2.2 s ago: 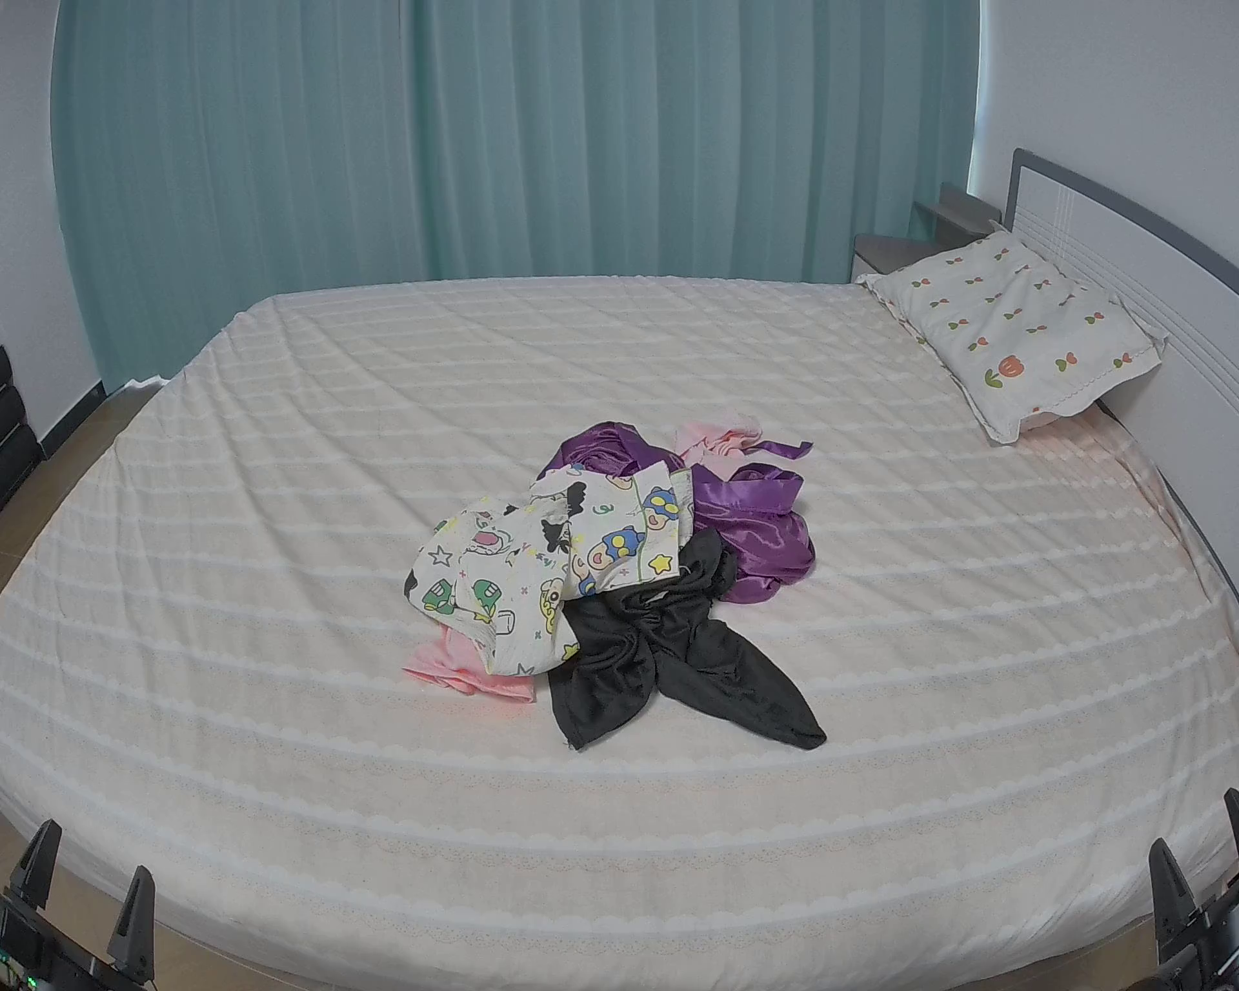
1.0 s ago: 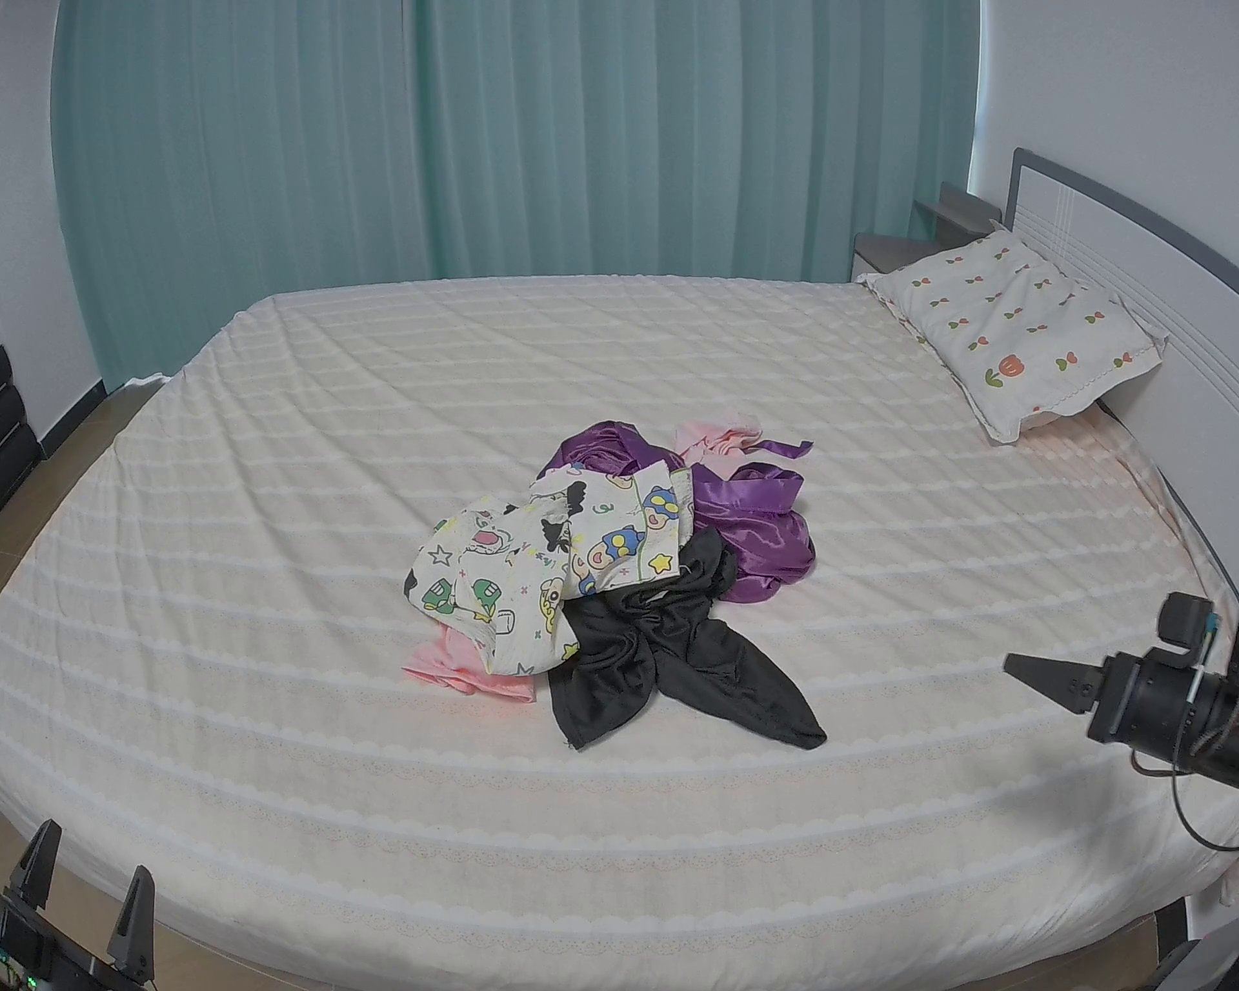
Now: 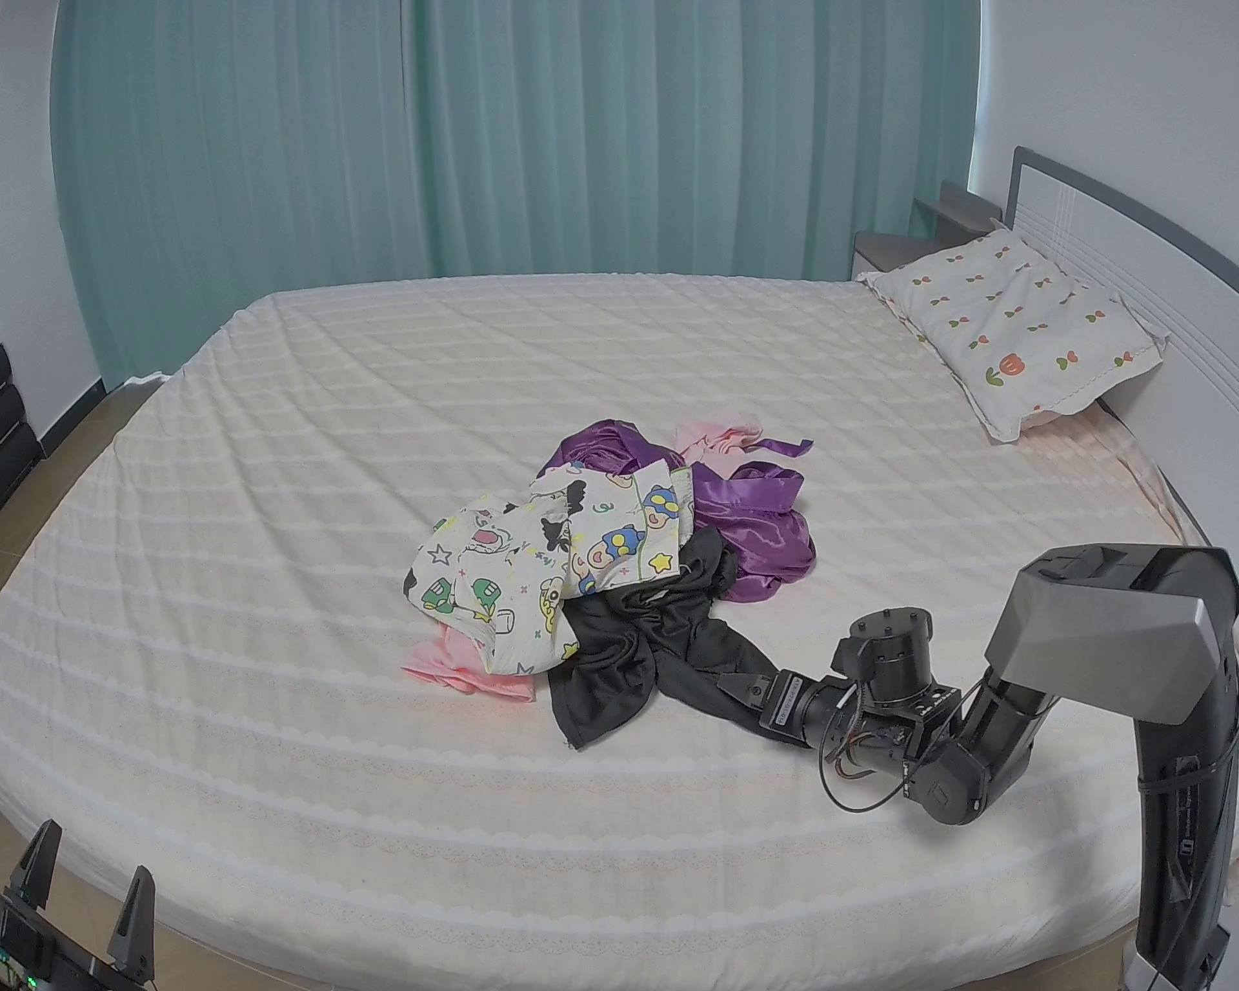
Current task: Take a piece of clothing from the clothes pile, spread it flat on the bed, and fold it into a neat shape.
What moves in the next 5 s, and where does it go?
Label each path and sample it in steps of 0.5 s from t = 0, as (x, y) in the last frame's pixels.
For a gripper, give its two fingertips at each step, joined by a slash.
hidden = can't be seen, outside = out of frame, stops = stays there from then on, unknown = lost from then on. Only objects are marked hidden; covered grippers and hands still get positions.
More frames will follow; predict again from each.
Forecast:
black T-shirt: (670, 646) (670, 646) (674, 648) (676, 650) (676, 650) (676, 650) (676, 650) (676, 650) (676, 650) (676, 648) (682, 611)
robot's left gripper: (57, 824)/(144, 870) (57, 824)/(144, 870) (58, 825)/(145, 871) (60, 811)/(146, 869) (125, 765)/(209, 814) (270, 744)/(361, 762) (461, 728)/(557, 719) (561, 718)/(654, 700) (554, 710)/(631, 694) (576, 706)/(581, 705) (529, 578)/(535, 575)
robot's right gripper: (726, 679)/(793, 705) (760, 699)/(765, 701) (774, 690)/(777, 692) (775, 701)/(778, 703) (773, 701)/(776, 704) (772, 699)/(775, 702) (772, 699)/(775, 702) (771, 700)/(774, 703) (771, 700)/(774, 702) (771, 691)/(774, 693) (821, 576)/(824, 579)

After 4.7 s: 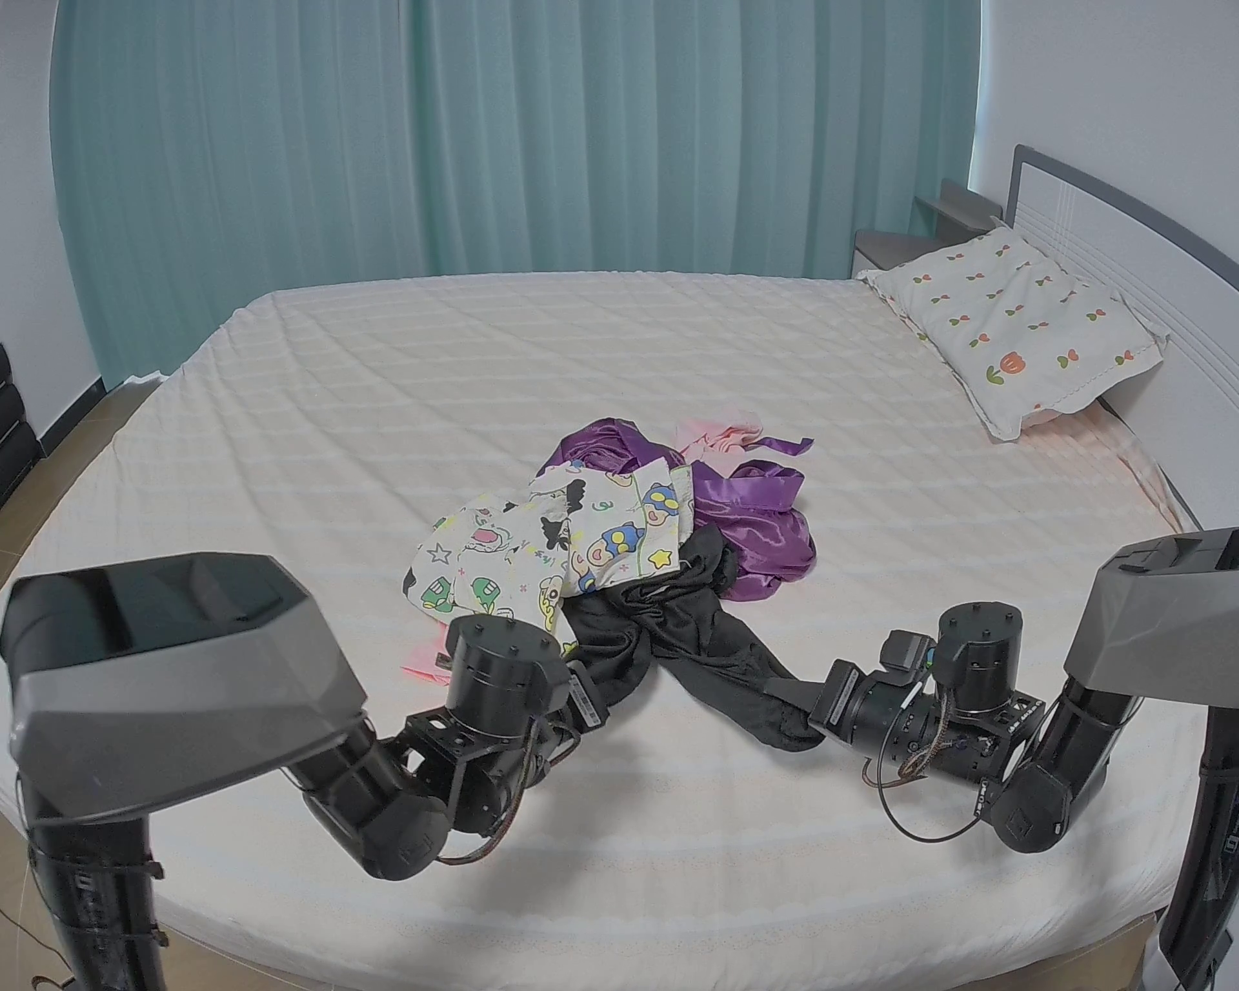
black T-shirt: (674, 643) (687, 590) (709, 542) (709, 639) (711, 689) (711, 683) (704, 667) (694, 661) (684, 654) (674, 649) (666, 647)
robot's left gripper: (564, 680)/(570, 677) (480, 494)/(486, 490) (351, 344)/(356, 338) (413, 511)/(417, 506) (496, 608)/(501, 604) (517, 633)/(522, 628) (515, 631)/(521, 627) (510, 622)/(515, 617) (501, 606)/(506, 601) stops
robot's right gripper: (771, 682)/(774, 685) (904, 456)/(905, 459) (1073, 279)/(1072, 284) (1031, 481)/(1031, 485) (922, 579)/(923, 583) (907, 589)/(908, 592) (915, 577)/(916, 581) (922, 573)/(923, 576) (937, 557)/(939, 561) stops

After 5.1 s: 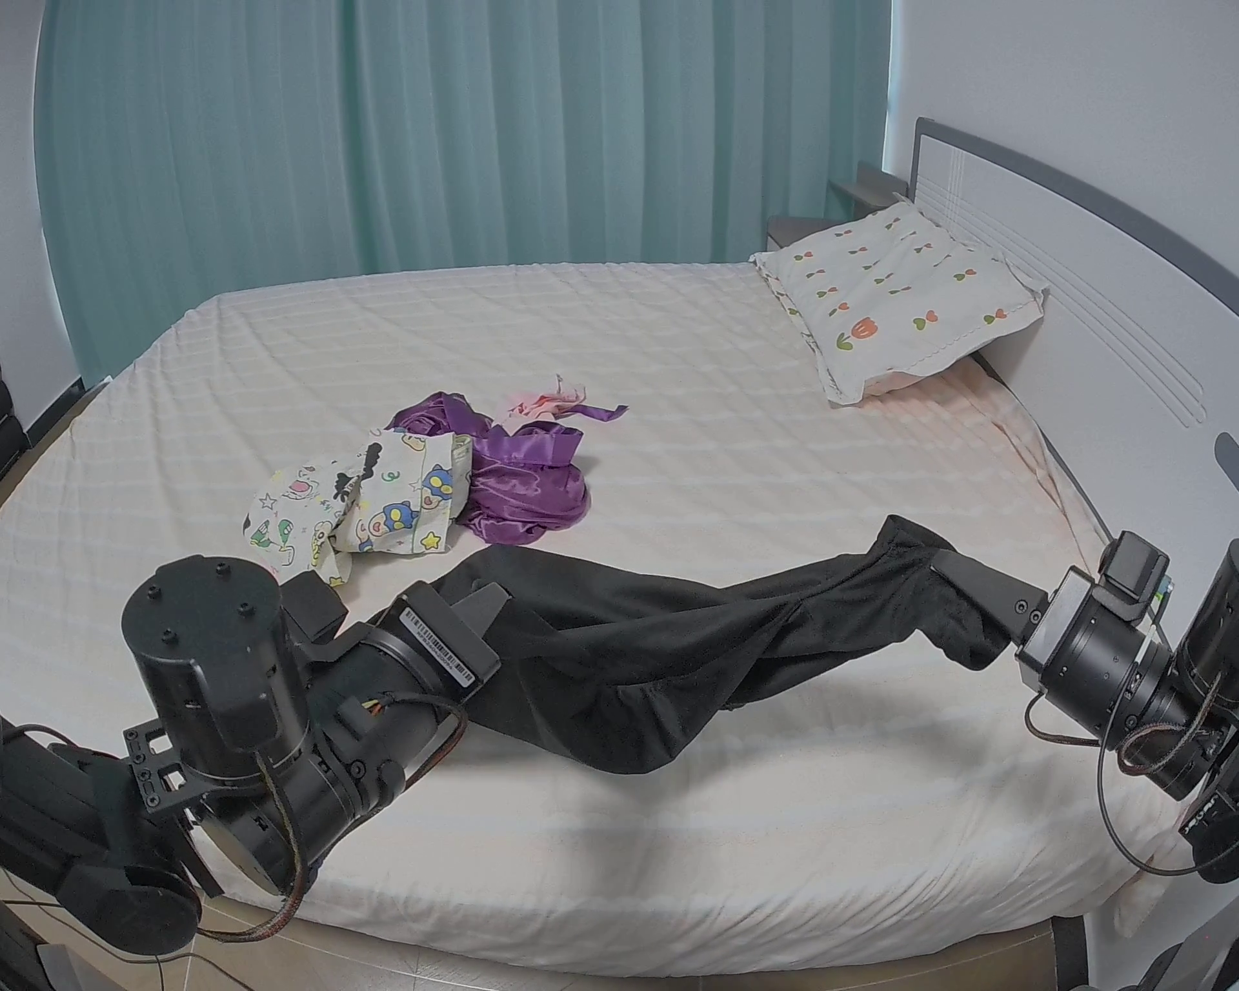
black T-shirt: (664, 646) (666, 660) (662, 683) (697, 684) (791, 683) (797, 627) (716, 633) (716, 699) (730, 747) (722, 766) (722, 766)
robot's left gripper: (496, 600)/(501, 595) (496, 598)/(501, 593) (486, 585)/(491, 580) (439, 593)/(445, 588) (314, 452)/(318, 444) (305, 454)/(309, 446) (344, 444)/(349, 436) (393, 493)/(397, 487) (432, 556)/(481, 478) (419, 598)/(470, 518) (394, 648)/(449, 563)
robot's right gripper: (943, 556)/(944, 559) (940, 561)/(942, 564) (943, 570)/(945, 573) (1005, 583)/(1004, 585) (1226, 309)/(1218, 314) (1053, 101)/(1052, 108) (932, 160)/(934, 165) (898, 271)/(899, 275) (862, 355)/(892, 402) (885, 466)/(931, 520) (912, 487)/(961, 540)

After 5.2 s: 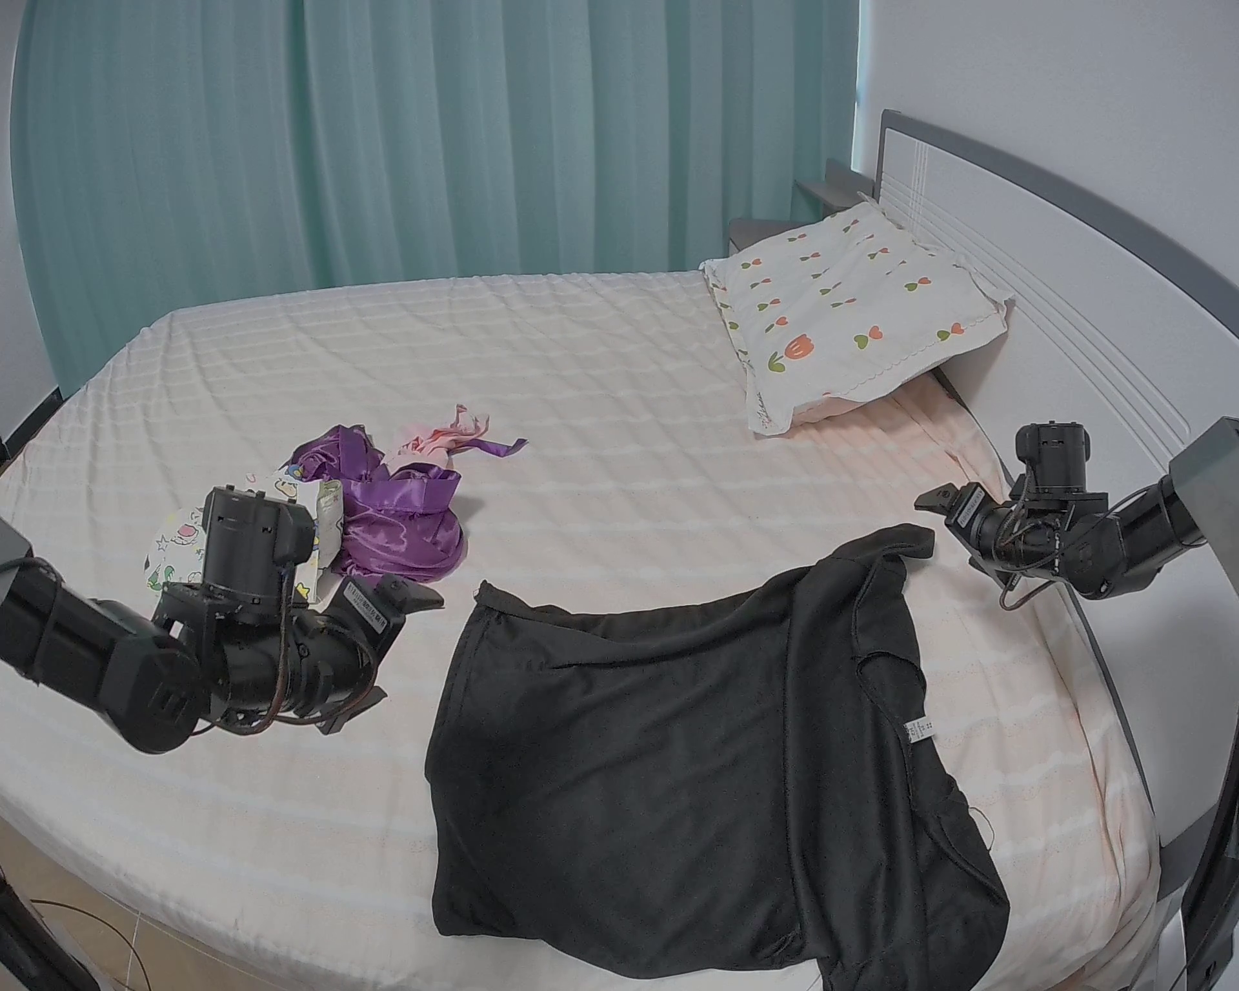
black T-shirt: (722, 766) (721, 749) (721, 732) (720, 718) (720, 718) (720, 718) (718, 724) (702, 738) (683, 752) (670, 761) (670, 761)
robot's left gripper: (385, 690)/(441, 603) (378, 770)/(432, 680) (391, 853)/(438, 764) (406, 858)/(457, 776) (438, 854)/(499, 785) (457, 842)/(491, 808) (438, 848)/(442, 844) (369, 909)/(374, 907) (295, 884)/(300, 883) (281, 872)/(295, 866) (277, 848)/(343, 789)
robot's right gripper: (919, 504)/(970, 559) (957, 634)/(1006, 691) (984, 708)/(1018, 764) (981, 712)/(1014, 770) (983, 710)/(1016, 768) (981, 711)/(1015, 768) (986, 708)/(1019, 766) (983, 708)/(1016, 766) (954, 680)/(993, 733) (902, 655)/(949, 699) (877, 647)/(940, 679)

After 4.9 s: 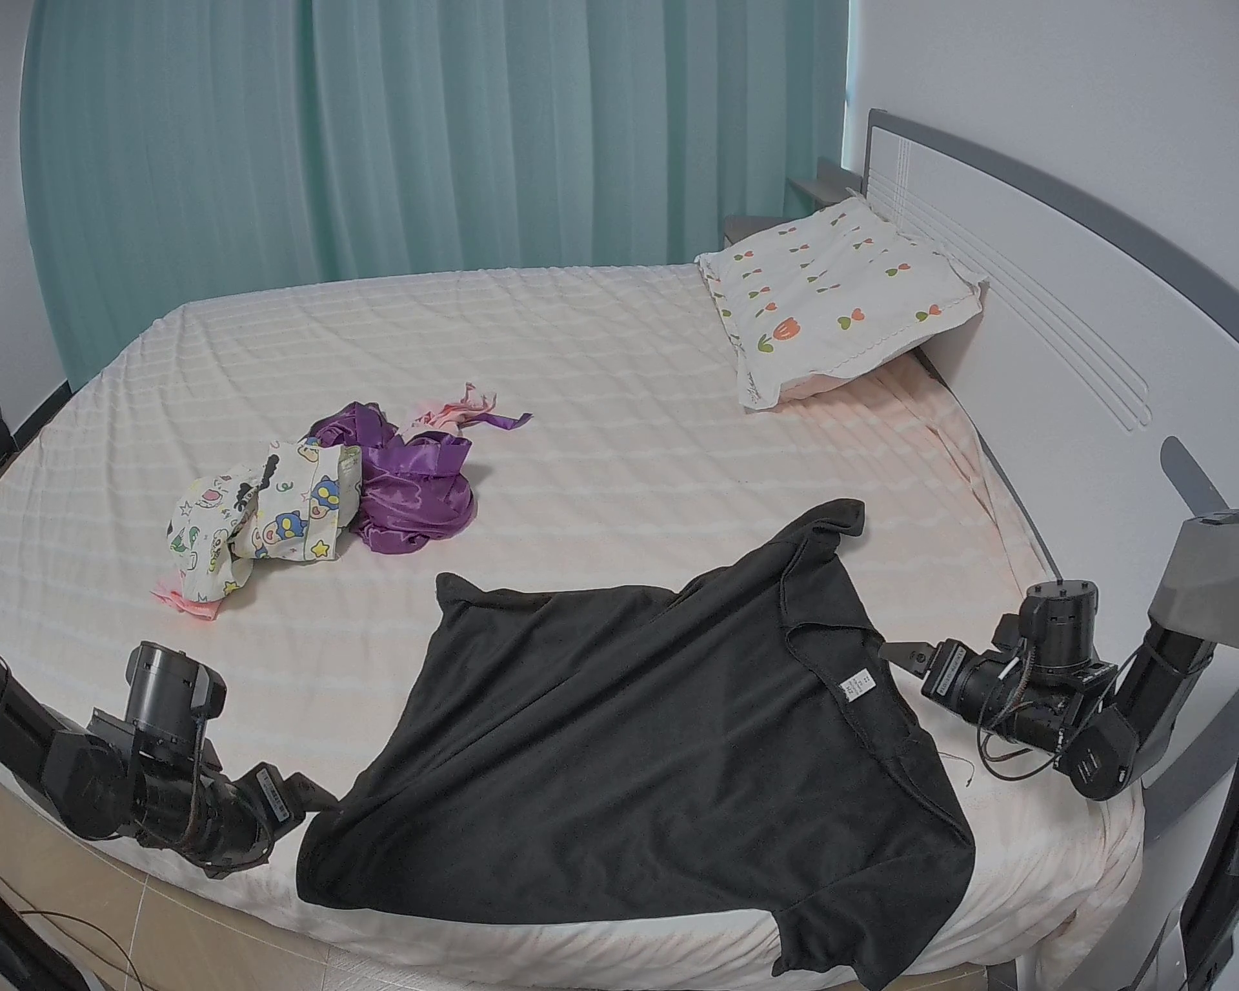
black T-shirt: (670, 761) (671, 760) (673, 758) (680, 753) (691, 746) (702, 739) stops
robot's left gripper: (267, 858)/(340, 810) (310, 814)/(360, 736) (319, 822)/(369, 744) stops
robot's right gripper: (885, 648)/(942, 686) (836, 667)/(914, 671) (835, 655)/(914, 647) (919, 616)/(990, 622) (946, 602)/(1011, 620) (953, 584)/(1015, 609) (907, 560)/(971, 588) (960, 556)/(1018, 590) (866, 562)/(922, 610) (802, 565)/(853, 620) (793, 538)/(841, 593)

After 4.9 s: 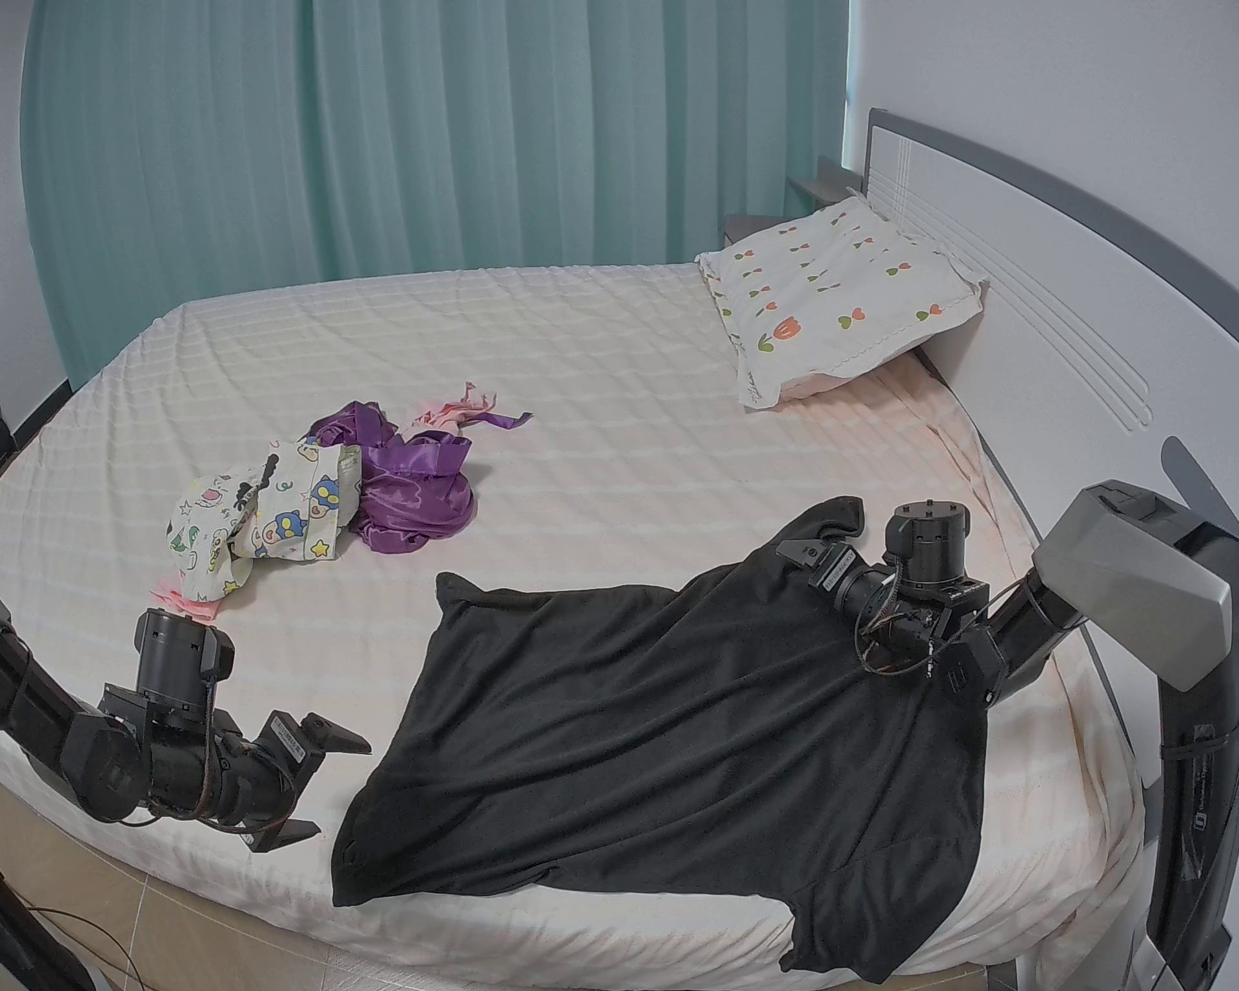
black T-shirt: (705, 737) (705, 737) (705, 737) (704, 733) (703, 713) (702, 692) (705, 676) (724, 681) (743, 686) (755, 689) (754, 691)
robot's left gripper: (319, 826)/(369, 749) (320, 825)/(368, 744) (318, 822)/(365, 740) (323, 830)/(371, 749) (332, 865)/(392, 797) (345, 859)/(403, 791) (347, 861)/(404, 790) (370, 877)/(436, 814) (408, 847)/(476, 785) (450, 830)/(455, 827) (429, 820)/(433, 816)
robot's right gripper: (786, 548)/(836, 602) (874, 492)/(913, 550) (894, 520)/(935, 579) (925, 639)/(971, 693) (931, 734)/(981, 775) (930, 732)/(978, 770) (940, 727)/(987, 766) (959, 720)/(1001, 759) (969, 722)/(1009, 761) (964, 743)/(1009, 776) (981, 757)/(1029, 784)

